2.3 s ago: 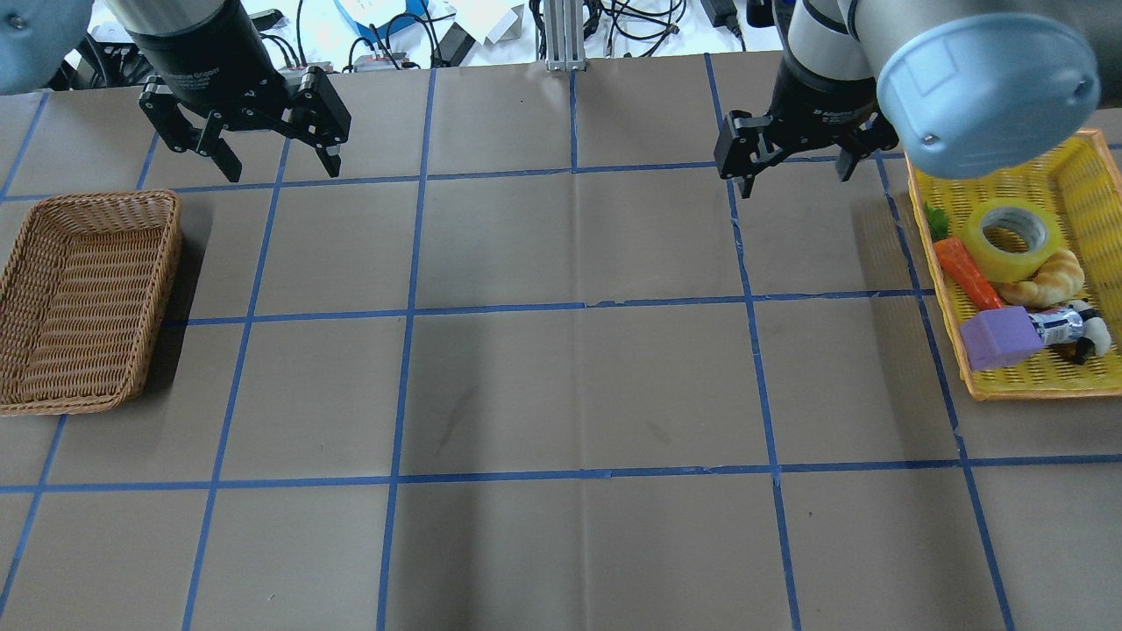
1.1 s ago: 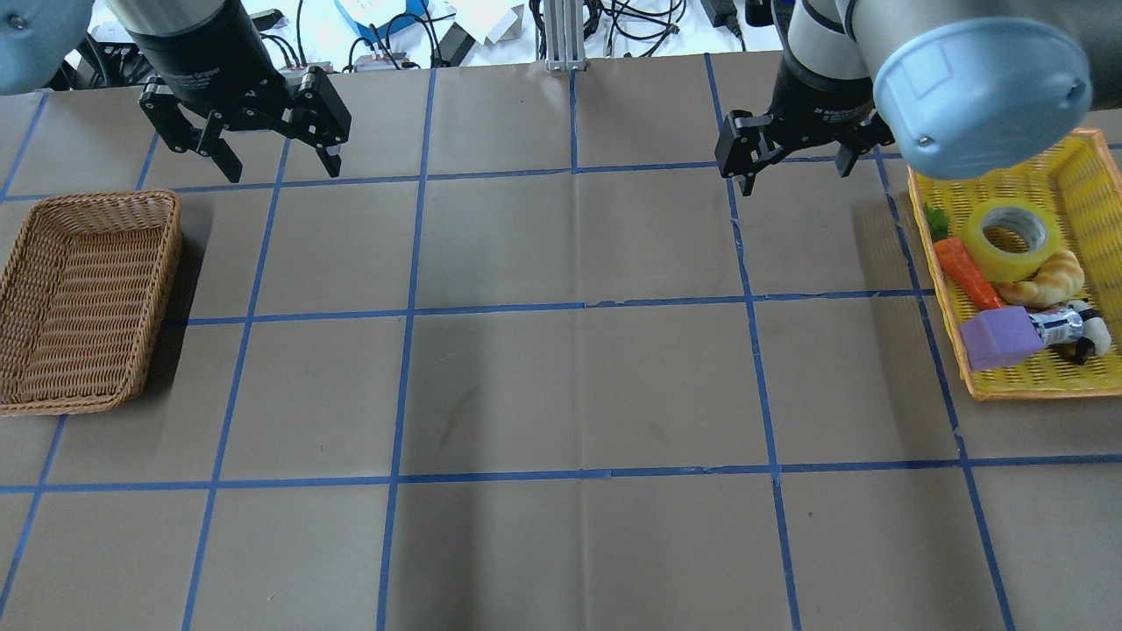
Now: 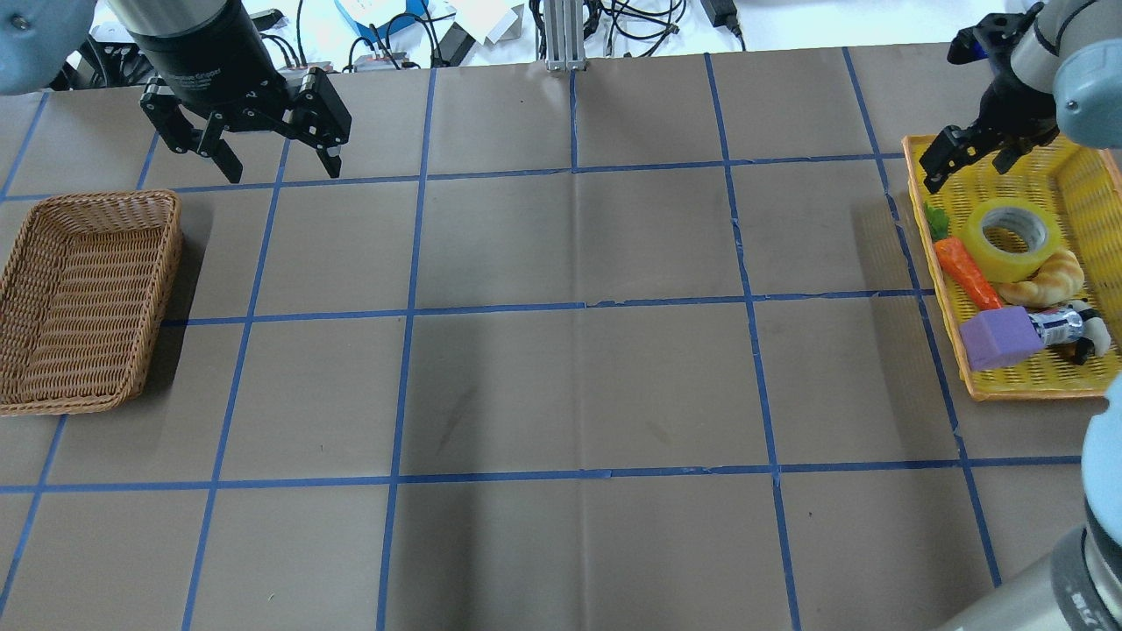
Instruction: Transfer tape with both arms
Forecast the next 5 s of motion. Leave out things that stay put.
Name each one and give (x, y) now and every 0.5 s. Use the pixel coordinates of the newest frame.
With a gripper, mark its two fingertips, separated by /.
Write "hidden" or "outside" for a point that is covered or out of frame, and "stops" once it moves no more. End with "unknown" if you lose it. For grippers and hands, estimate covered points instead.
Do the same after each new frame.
yellow tape roll: (1012, 238) (1012, 238) (1012, 238) (1016, 239) (1022, 234) (1031, 217) (946, 204) (829, 216) (738, 251) (646, 286) (615, 298)
robot's left gripper: (243, 177)/(334, 172) (244, 177)/(334, 172) (244, 177)/(334, 172) (246, 178)/(336, 172) (245, 179)/(334, 173) (243, 179)/(333, 174) (243, 179)/(332, 173) (238, 178)/(328, 173) (231, 176)/(321, 171) (241, 208)/(327, 201) (365, 256)/(438, 239)
robot's right gripper: (934, 185)/(999, 168) (955, 214)/(1008, 191) (955, 254)/(1003, 231) (971, 261)/(997, 248) (989, 243)/(1000, 237) (994, 236)/(1006, 230) (940, 188)/(955, 184) (721, 222)/(736, 219) (595, 283)/(608, 280) (586, 255)/(634, 243) (661, 163)/(736, 147)

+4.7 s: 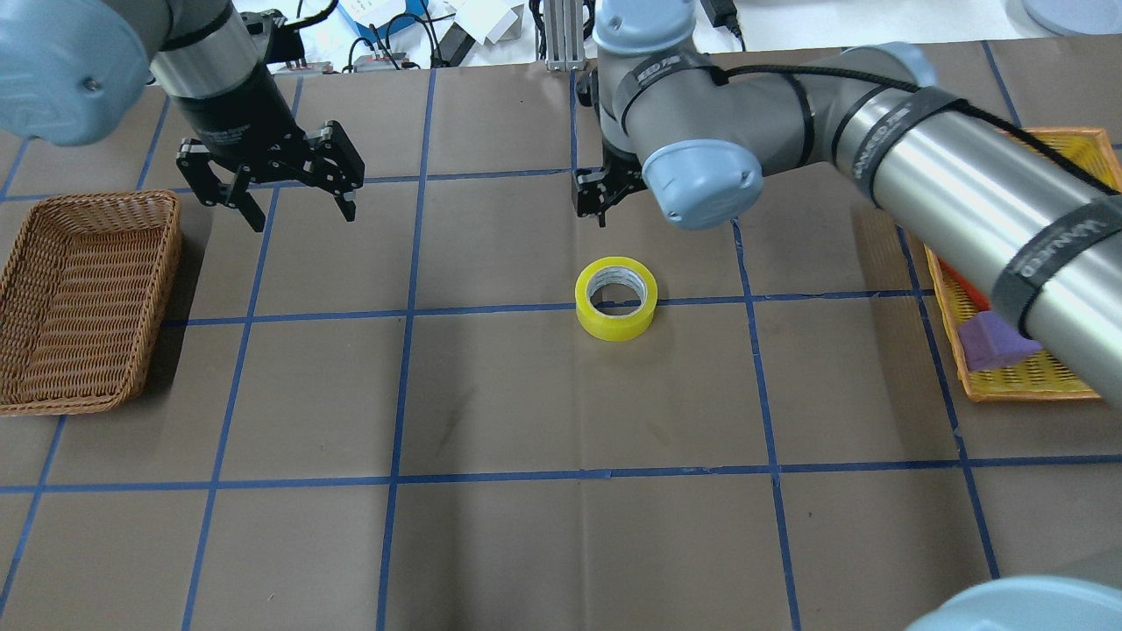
yellow tape roll: (615, 298) (615, 298) (615, 298) (615, 298) (607, 293) (547, 259) (377, 238) (189, 248) (59, 251) (80, 304) (80, 308)
robot's left gripper: (269, 227)/(352, 216) (417, 268)/(486, 249) (524, 298)/(585, 283) (548, 311)/(604, 299) (565, 313)/(589, 308) (521, 265)/(536, 262) (343, 239)/(359, 236) (148, 255)/(165, 254) (13, 250)/(29, 251) (28, 294)/(44, 294) outside/(51, 274)
robot's right gripper: (608, 220)/(667, 204) (683, 147)/(764, 132) (719, 149)/(807, 135) (729, 151)/(816, 137) (751, 156)/(838, 143) (757, 188)/(847, 175) (740, 192)/(831, 182) (739, 204)/(831, 193) (746, 198)/(837, 187) stops

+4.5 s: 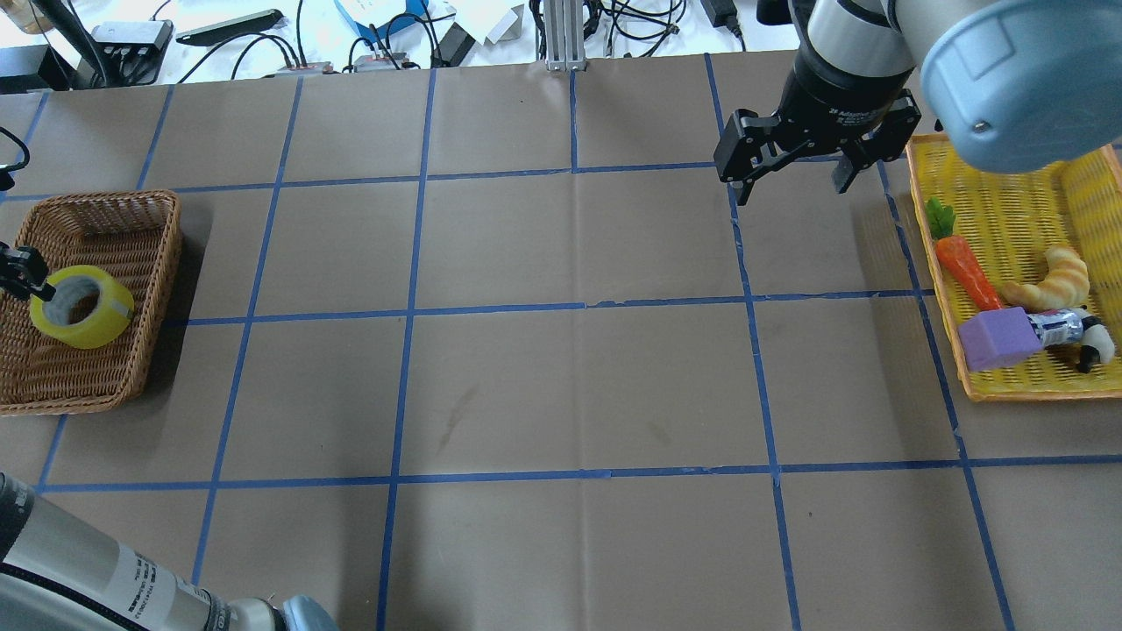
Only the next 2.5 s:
robot's left gripper: (28, 294)/(45, 295) outside/(52, 271) (83, 191)/(150, 189) (215, 172)/(300, 157) (266, 202)/(352, 187) (249, 206)/(338, 198)

